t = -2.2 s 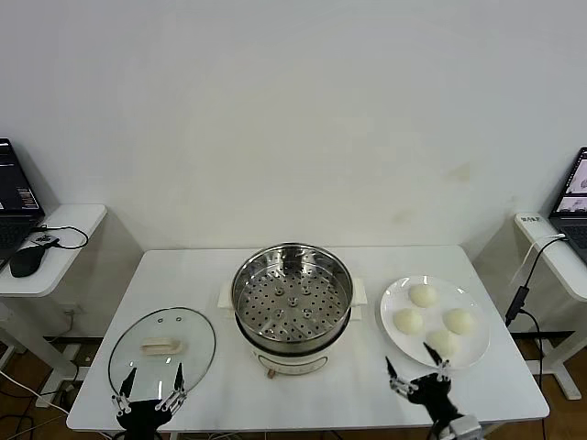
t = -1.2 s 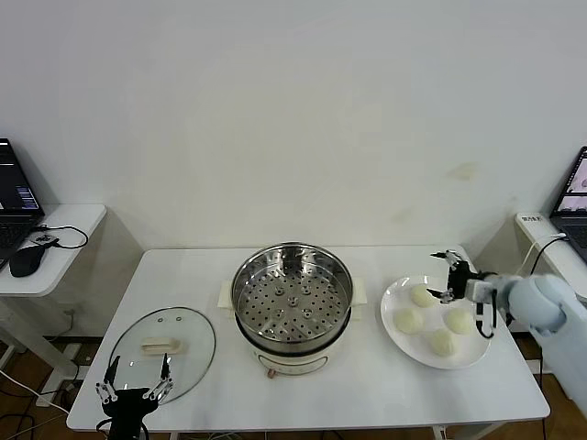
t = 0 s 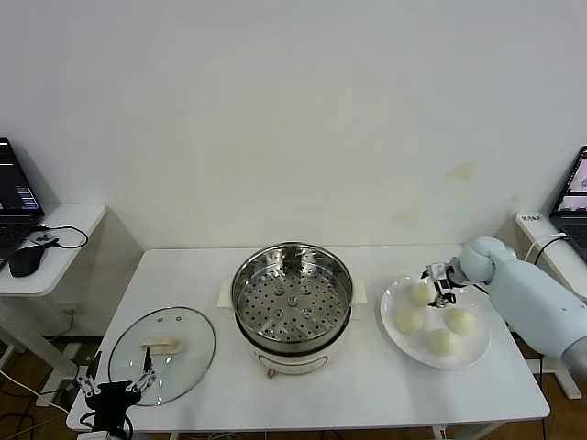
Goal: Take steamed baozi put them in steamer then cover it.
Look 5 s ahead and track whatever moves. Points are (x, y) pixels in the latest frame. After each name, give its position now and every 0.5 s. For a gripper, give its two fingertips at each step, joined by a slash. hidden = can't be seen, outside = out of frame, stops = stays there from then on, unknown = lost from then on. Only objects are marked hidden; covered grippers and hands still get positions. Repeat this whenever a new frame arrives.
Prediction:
white baozi: (423, 295) (424, 294) (423, 276) (391, 238) (351, 230) (320, 248) (289, 267) (284, 272) stops
robot's left gripper: (99, 352)/(146, 347) (97, 351)/(144, 347) (97, 348)/(144, 344) (97, 343)/(144, 339) (89, 343)/(137, 337) (86, 341)/(134, 334) (85, 341)/(133, 334) (85, 342)/(133, 334) (84, 338)/(132, 332) (82, 336)/(132, 330) (79, 339)/(129, 334)
robot's right gripper: (423, 282)/(429, 306) (424, 286)/(428, 303) (424, 264)/(428, 282) (377, 214)/(383, 233) (302, 226)/(313, 245) (279, 253)/(296, 266) (276, 267)/(295, 276) (275, 265)/(303, 277) (301, 231)/(327, 256) (381, 240)/(397, 273) (413, 275)/(425, 308)

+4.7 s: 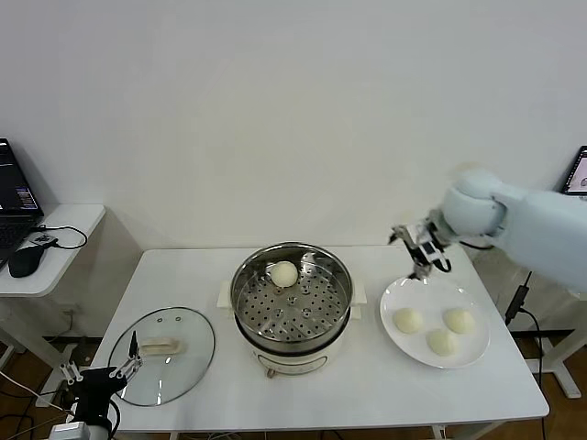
white baozi: (408, 321) (408, 321) (408, 321) (408, 320) (408, 320) (395, 288) (375, 249) (310, 260) (272, 285) (258, 297) (257, 298)
robot's left gripper: (82, 337)/(132, 332) (78, 342)/(128, 336) (78, 343)/(127, 338) (78, 343)/(127, 338) (79, 344)/(128, 338) (82, 339)/(131, 335) (82, 333)/(132, 329) (77, 332)/(128, 327) (76, 332)/(127, 326) (76, 331)/(126, 325) (78, 325)/(128, 320)
robot's right gripper: (401, 256)/(415, 290) (416, 285)/(427, 317) (413, 304)/(422, 334) (406, 308)/(412, 334) (408, 313)/(412, 331) (410, 281)/(414, 300) (360, 237)/(363, 258) (294, 254)/(298, 275) (268, 284)/(271, 304) (259, 284)/(262, 311) (286, 257)/(294, 291)

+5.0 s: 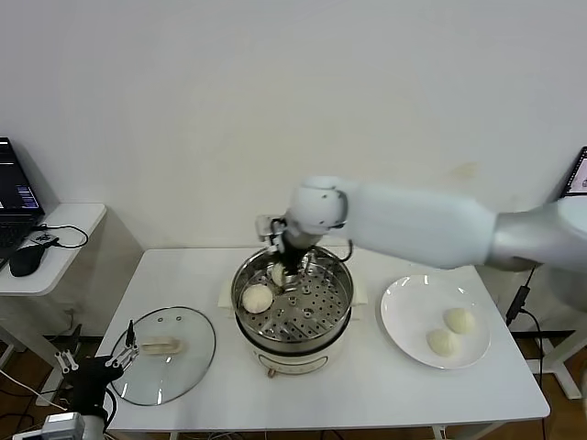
white baozi: (443, 343) (443, 343) (443, 343) (443, 343) (443, 343) (444, 341) (444, 325) (397, 257) (346, 278) (295, 300) (293, 310)
robot's left gripper: (78, 325)/(128, 320) (85, 324)/(134, 321) (84, 331)/(133, 327) (84, 334)/(134, 330) (84, 335)/(134, 331) (84, 335)/(133, 331) (84, 332)/(133, 328) (85, 327)/(134, 324) (77, 329)/(127, 324) (71, 331)/(123, 324) (69, 331)/(121, 323)
robot's right gripper: (286, 257)/(294, 291) (384, 264)/(398, 298) (435, 302)/(450, 337) (447, 319)/(459, 353) (444, 327)/(454, 360) (441, 331)/(448, 356) (437, 311)/(443, 333) (384, 242)/(390, 267) (315, 260)/(328, 283) (285, 296)/(306, 313) (277, 318)/(302, 330)

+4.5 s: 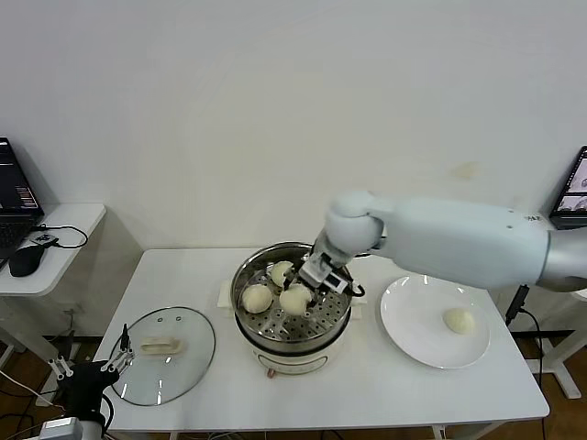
white baozi: (295, 300) (293, 310) (292, 321) stops
white baozi: (460, 320) (460, 320) (460, 320) (460, 320) (460, 320) (460, 320) (460, 320) (460, 320) (455, 312) (435, 278) (380, 253)
robot's left gripper: (71, 331)/(123, 324) (69, 331)/(121, 323) (74, 330)/(125, 322) (69, 325)/(121, 319) (74, 322)/(125, 317) (77, 326)/(128, 322) (76, 327)/(126, 323) (75, 329)/(125, 324) (75, 329)/(126, 325) (81, 324)/(131, 320) (85, 324)/(134, 320)
robot's right gripper: (285, 296)/(306, 313) (277, 318)/(302, 330) (276, 317)/(311, 332) (305, 269)/(333, 295) (396, 251)/(410, 285) (446, 278)/(456, 311) (461, 295)/(468, 327) (460, 307)/(465, 335) (460, 310)/(464, 331) (447, 276)/(450, 298) (378, 234)/(379, 259)

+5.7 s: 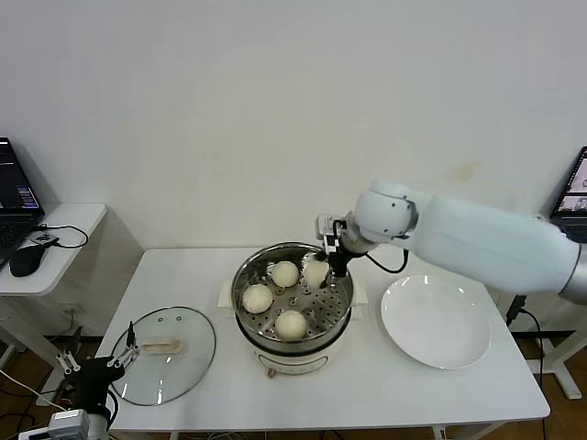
white baozi: (317, 273) (317, 286) stops
robot's left gripper: (78, 327)/(129, 322) (80, 327)/(130, 322) (79, 327)/(129, 321) (79, 324)/(129, 319) (84, 327)/(133, 321) (89, 322)/(137, 324) (97, 322)/(129, 339) (129, 334)/(142, 356) (147, 335)/(155, 358) (149, 321)/(155, 343) (152, 311)/(159, 332)
robot's right gripper: (320, 265)/(322, 290) (320, 279)/(322, 303) (319, 276)/(321, 303) (321, 257)/(322, 292) (338, 234)/(324, 269) (389, 237)/(357, 259) (468, 295)/(429, 303) (490, 318)/(448, 319) (490, 330)/(449, 331) (485, 336)/(444, 336) (478, 340)/(437, 341)

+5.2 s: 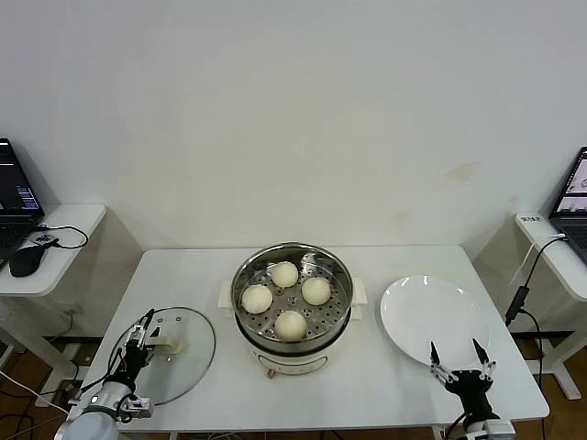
glass lid with cream handle: (162, 356) (153, 353) (129, 336) (141, 305) (195, 283) (252, 281) (279, 286) (290, 291) stops
robot's left gripper: (152, 309)/(159, 329) (154, 317)/(157, 325) (130, 308)/(131, 310) (116, 266)/(118, 269) (181, 243)/(182, 246) (245, 240)/(246, 243) (282, 248)/(283, 250) (292, 252)/(292, 254) (292, 255)/(292, 257) (292, 252)/(294, 264) (274, 254)/(282, 282)
robot's right gripper: (475, 341)/(435, 342) (469, 340)/(429, 342) (462, 337)/(423, 340) (451, 333)/(413, 338) (442, 333)/(404, 338) (435, 332)/(398, 339) (431, 335)/(395, 342) (427, 337)/(391, 345) (423, 338)/(388, 346) stops

